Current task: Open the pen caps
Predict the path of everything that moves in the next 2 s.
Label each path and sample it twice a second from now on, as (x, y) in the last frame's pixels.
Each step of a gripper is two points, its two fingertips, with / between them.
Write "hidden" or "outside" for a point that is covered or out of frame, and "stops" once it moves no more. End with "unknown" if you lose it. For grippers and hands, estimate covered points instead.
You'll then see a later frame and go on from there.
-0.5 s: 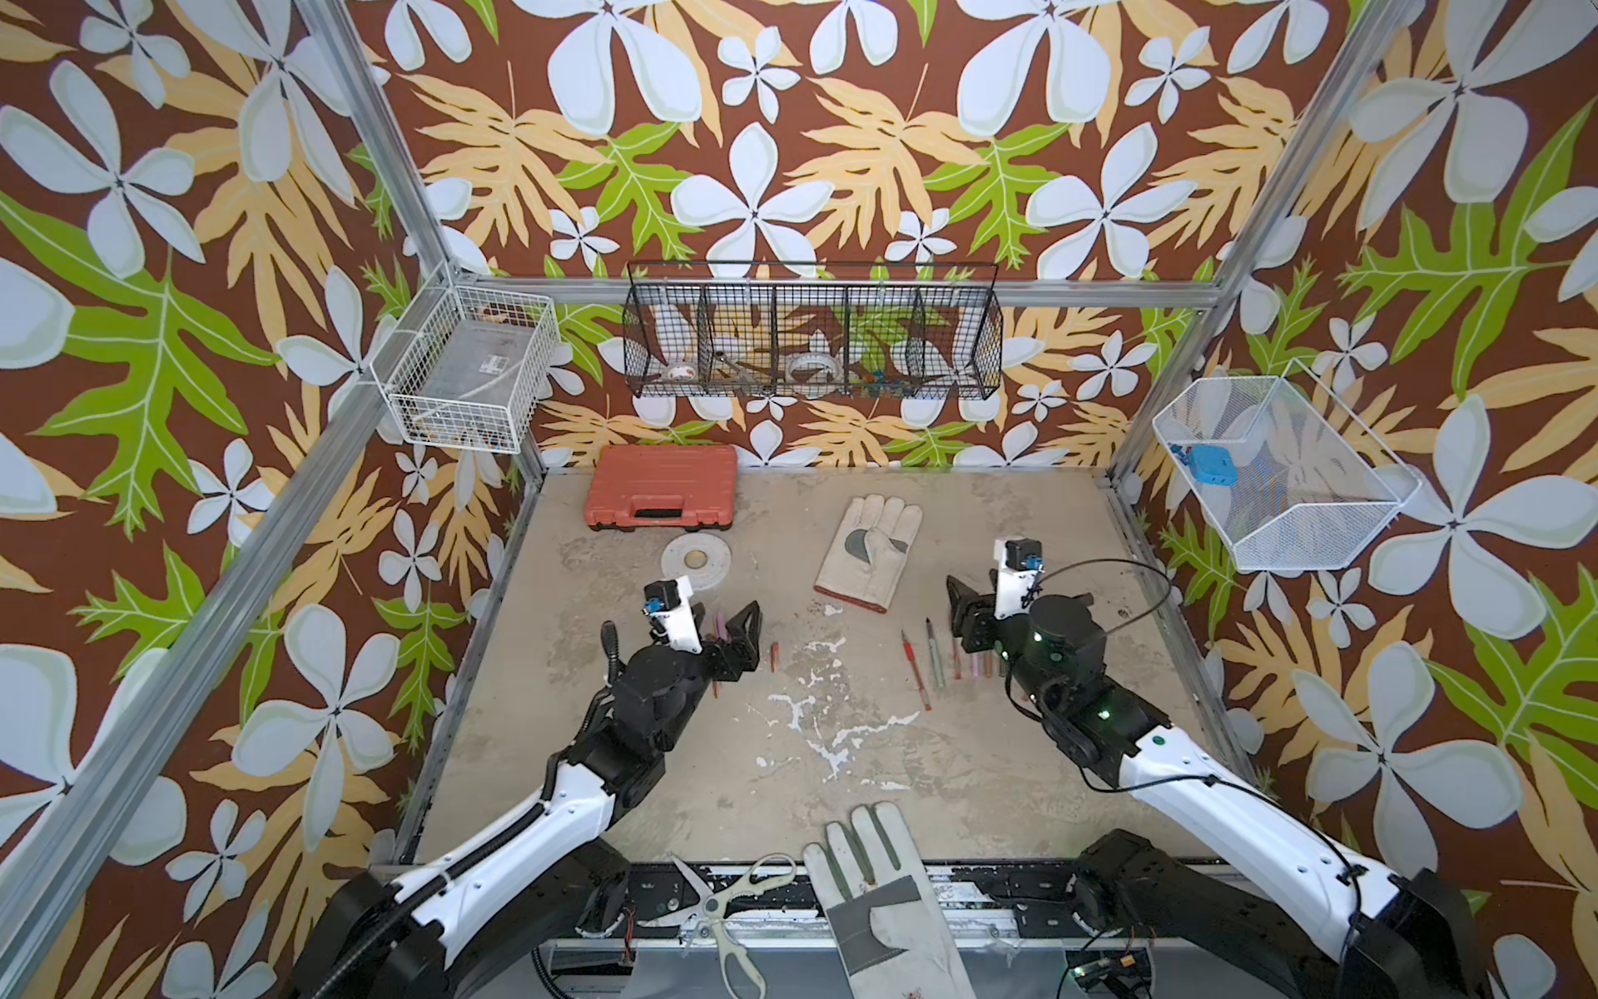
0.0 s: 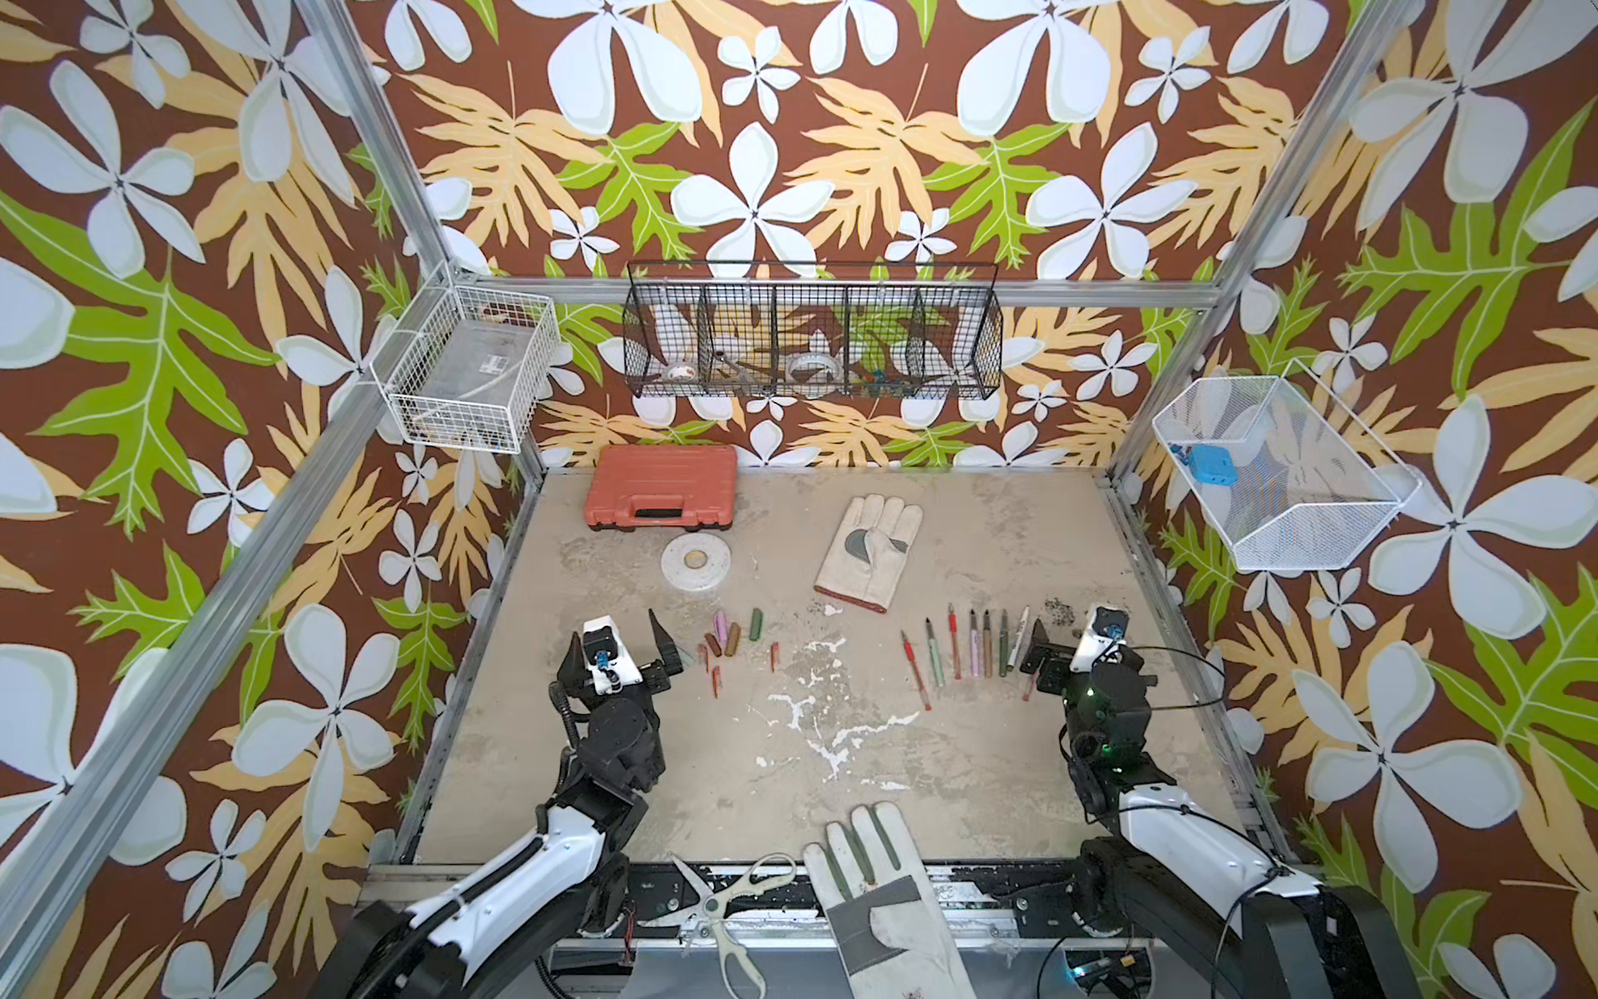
robot's right gripper: (1039, 622)/(1106, 635) (1030, 616)/(1095, 624) (1016, 604)/(1080, 607) stops

